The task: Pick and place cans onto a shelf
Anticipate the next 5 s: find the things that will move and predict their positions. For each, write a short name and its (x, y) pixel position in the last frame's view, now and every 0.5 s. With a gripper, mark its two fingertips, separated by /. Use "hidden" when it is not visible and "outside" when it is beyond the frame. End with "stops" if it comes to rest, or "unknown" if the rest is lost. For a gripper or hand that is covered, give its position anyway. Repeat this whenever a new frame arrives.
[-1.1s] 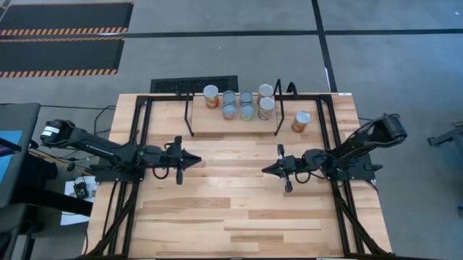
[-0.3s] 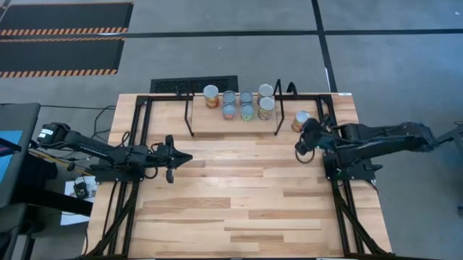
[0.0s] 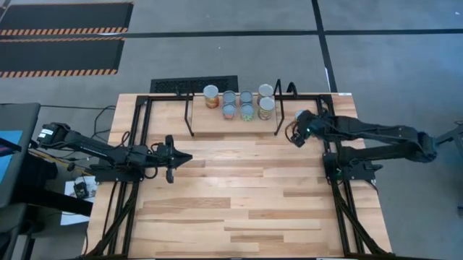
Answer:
orange-labeled can: (300, 121) hidden (300, 121) (291, 141) (253, 154) (218, 132) (213, 119) (212, 113) stops
robot's right gripper: (297, 126)/(303, 120) (298, 124)/(303, 118) (300, 123)/(302, 121) (303, 142)/(303, 142) (257, 162)/(257, 162) (216, 127)/(216, 127) (211, 117)/(210, 116) (211, 115)/(211, 112) (208, 113)/(208, 111) (214, 136)/(214, 136) (249, 152)/(249, 152)

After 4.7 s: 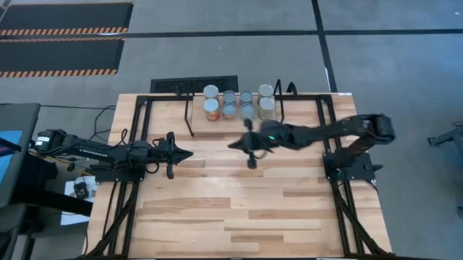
robot's left gripper: (193, 154)/(193, 154) (189, 149)/(189, 149) (181, 142)/(181, 142) (179, 137)/(179, 137) stops
robot's right gripper: (227, 147)/(227, 147) (263, 152)/(263, 152) (282, 147)/(282, 147) (291, 142)/(291, 142) (290, 140)/(291, 138) stops

